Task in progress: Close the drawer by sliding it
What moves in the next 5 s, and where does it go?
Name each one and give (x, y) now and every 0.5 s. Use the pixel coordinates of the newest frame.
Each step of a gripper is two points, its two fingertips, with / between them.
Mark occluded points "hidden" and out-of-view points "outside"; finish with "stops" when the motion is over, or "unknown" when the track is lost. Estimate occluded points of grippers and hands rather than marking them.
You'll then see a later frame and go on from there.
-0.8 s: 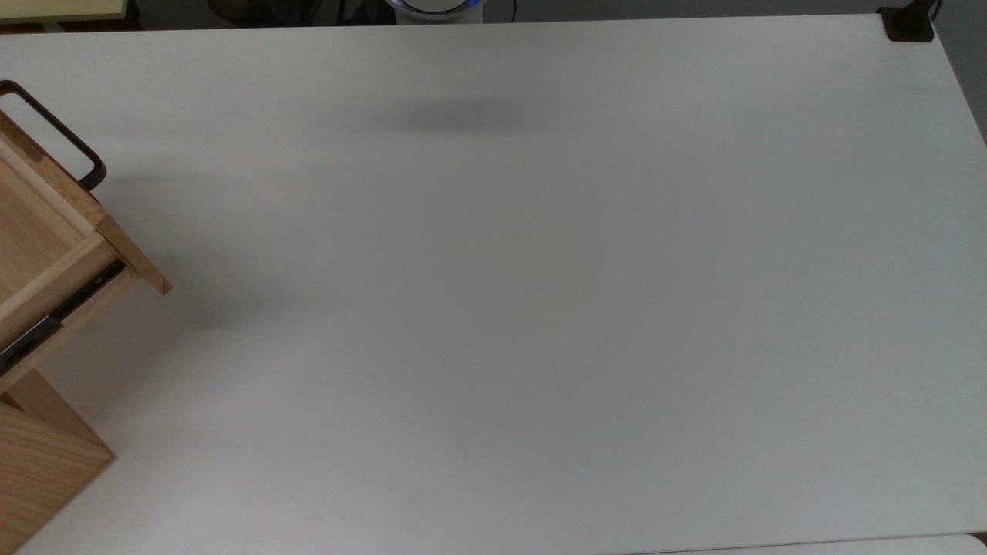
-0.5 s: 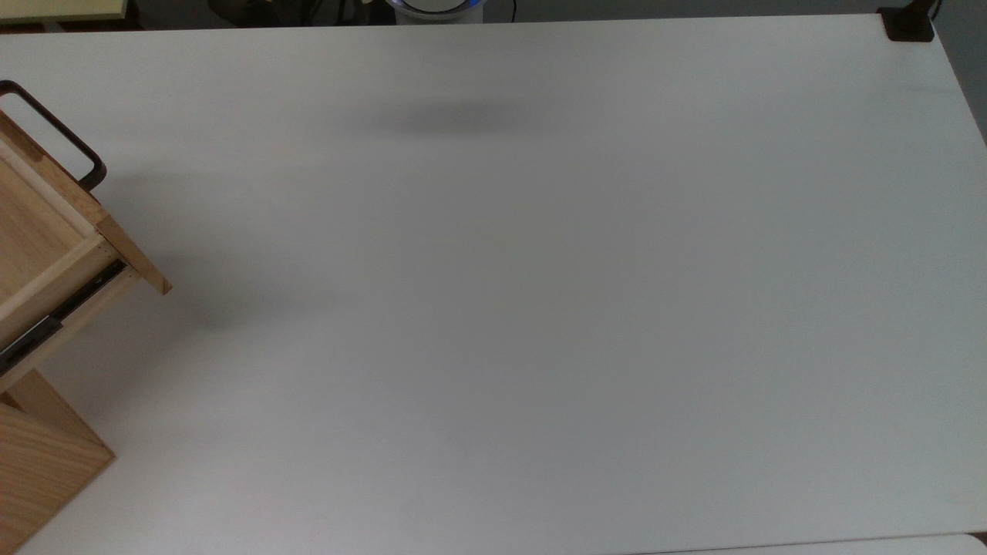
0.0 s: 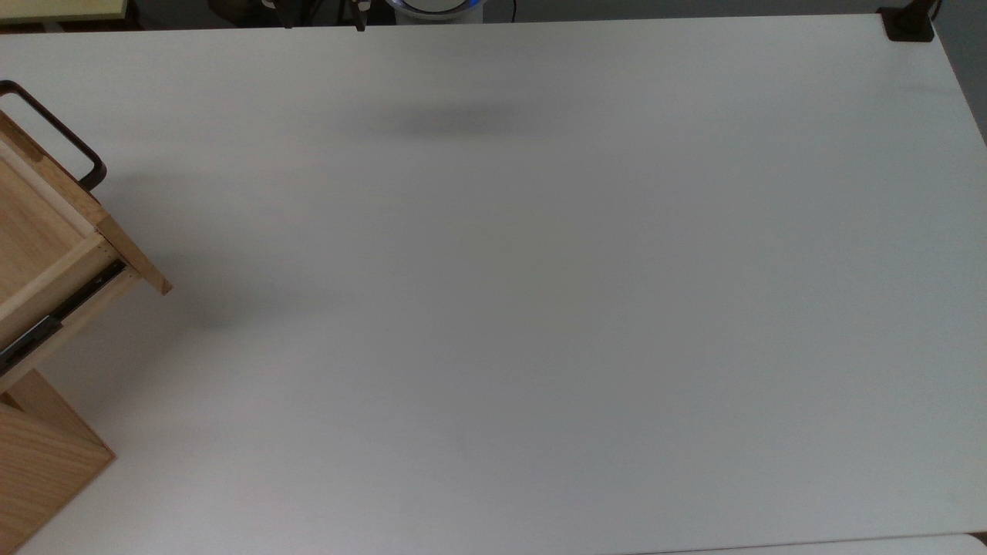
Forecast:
wooden drawer with black handle: (49, 240) (49, 240) (49, 240) (49, 240) (29, 293) (14, 356) hidden hidden hidden hidden hidden
gripper: (293, 22)/(359, 27) (289, 29)/(318, 34) (240, 68)/(259, 79) (145, 103)/(160, 116) (45, 157)/(58, 173) outside outside outside outside (156, 93)/(209, 114) (227, 46)/(315, 62)

